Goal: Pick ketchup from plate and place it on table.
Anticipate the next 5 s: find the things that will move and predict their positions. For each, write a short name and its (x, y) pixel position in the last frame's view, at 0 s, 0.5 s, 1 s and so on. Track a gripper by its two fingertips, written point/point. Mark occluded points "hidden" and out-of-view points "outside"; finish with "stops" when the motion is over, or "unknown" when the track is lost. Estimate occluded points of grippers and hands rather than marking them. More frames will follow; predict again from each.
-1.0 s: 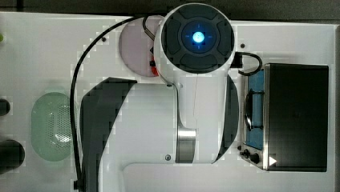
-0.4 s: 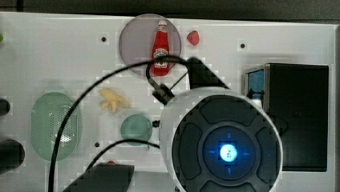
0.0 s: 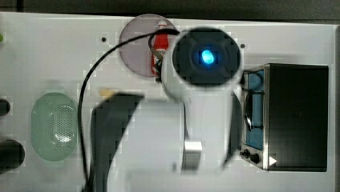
red ketchup bottle: (161, 50) (161, 50) (161, 50) (161, 50) (161, 50) hidden (161, 43) hidden hidden hidden (197, 81)
gripper: (193, 101)/(167, 77) (180, 87)/(157, 74) (178, 72)/(154, 66) (180, 59)/(157, 55) (175, 54)/(154, 53) (173, 55)/(153, 54) (173, 50)/(158, 50) (170, 54)/(155, 53) (170, 46)/(150, 43) (192, 67)/(170, 62) (202, 105)/(185, 99)

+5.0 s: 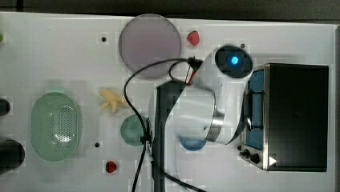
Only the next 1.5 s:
red ketchup bottle: (197, 81) (190, 91) hidden (184, 92)
gripper: (202, 106)/(185, 101) (197, 114)/(181, 108) (194, 115)/(178, 110) (198, 109)/(176, 101)

